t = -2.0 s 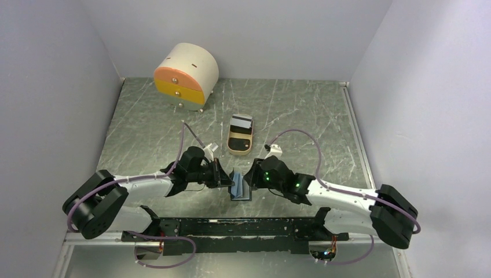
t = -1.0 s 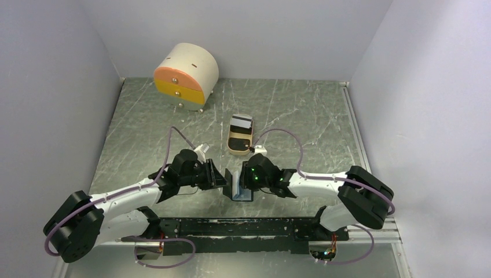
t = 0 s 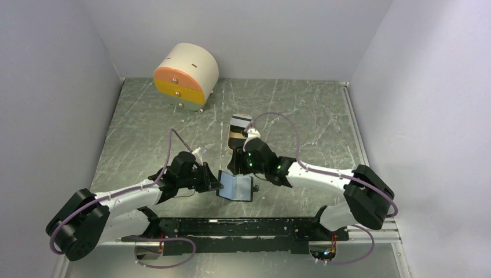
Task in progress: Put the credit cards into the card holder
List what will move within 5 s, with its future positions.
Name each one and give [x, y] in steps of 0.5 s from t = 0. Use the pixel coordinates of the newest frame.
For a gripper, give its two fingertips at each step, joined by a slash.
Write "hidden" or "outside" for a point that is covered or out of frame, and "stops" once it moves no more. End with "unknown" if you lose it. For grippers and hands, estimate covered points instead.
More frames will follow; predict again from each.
robot's right gripper: [228, 166]/[238, 164] [237, 127]/[247, 119] [238, 127]/[244, 115] [239, 131]/[243, 119] [240, 129]/[244, 118] [242, 129]/[245, 120] [243, 126]/[245, 120] [244, 128]/[245, 124] [243, 125]/[243, 125] [237, 128]/[246, 113] [233, 130]/[242, 114]

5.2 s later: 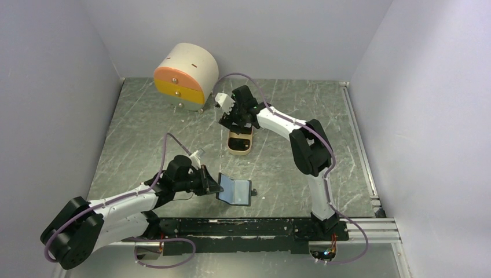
black credit card: [241, 131] [241, 131] [241, 130] [241, 129] [242, 129] [241, 129] [240, 128] [240, 126] [239, 142] [238, 165] [237, 180]
silver credit card with black stripe: [242, 122] [242, 122] [242, 123] [243, 125] [244, 125] [244, 125] [245, 126] [244, 130] [242, 134] stops
robot's right gripper: [231, 129]/[239, 113] [233, 129]/[240, 114] [234, 128]/[239, 116] [235, 128]/[240, 117] [237, 127]/[242, 117] [236, 125]/[242, 115] [237, 120]/[239, 118] [238, 122]/[238, 122] [239, 130]/[239, 130] [243, 164]/[243, 164] [242, 176]/[242, 176]

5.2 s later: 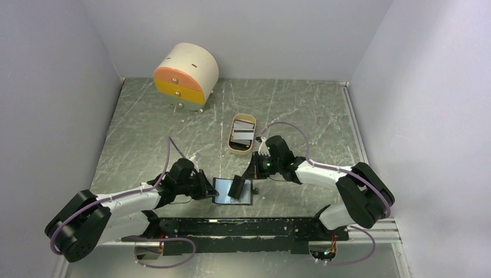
robot's right gripper: [242, 177]/[242, 177] [246, 174]/[246, 174] [246, 174]/[246, 174] [243, 177]/[243, 177] [241, 180]/[241, 180] [237, 183]/[237, 183] [233, 181]/[238, 180] [237, 177]/[248, 179] [233, 183]/[242, 185] [234, 184]/[243, 187] [229, 187]/[238, 189]

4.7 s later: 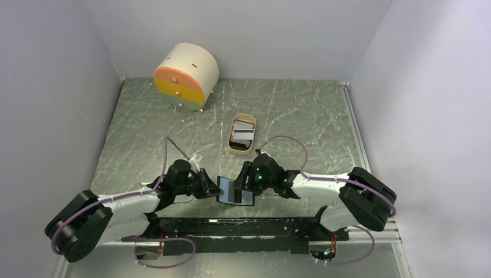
robot's right gripper: [232, 185]/[242, 188] [227, 186]/[234, 189] [231, 184]/[239, 186] [227, 187]/[235, 190] [229, 190]/[234, 192] [234, 190]/[237, 190] [232, 190]/[235, 190] [233, 188]/[239, 188] [241, 175]/[255, 174] [239, 139]/[254, 132] [242, 131]/[250, 121]

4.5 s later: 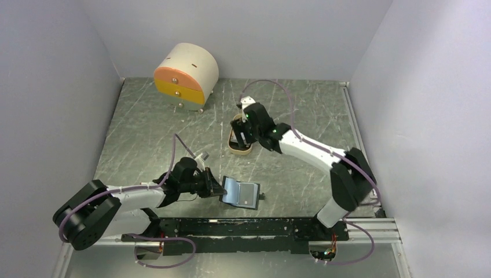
robot's right gripper: [238, 138]/[253, 131] [242, 132]/[250, 121] [246, 141]/[251, 130] [246, 142]/[251, 129] [247, 139]/[250, 130] [247, 139]/[249, 133] [243, 137]/[246, 130] [237, 148]/[242, 136] [239, 148]/[243, 135] [242, 140]/[246, 130] [240, 134]/[244, 125]

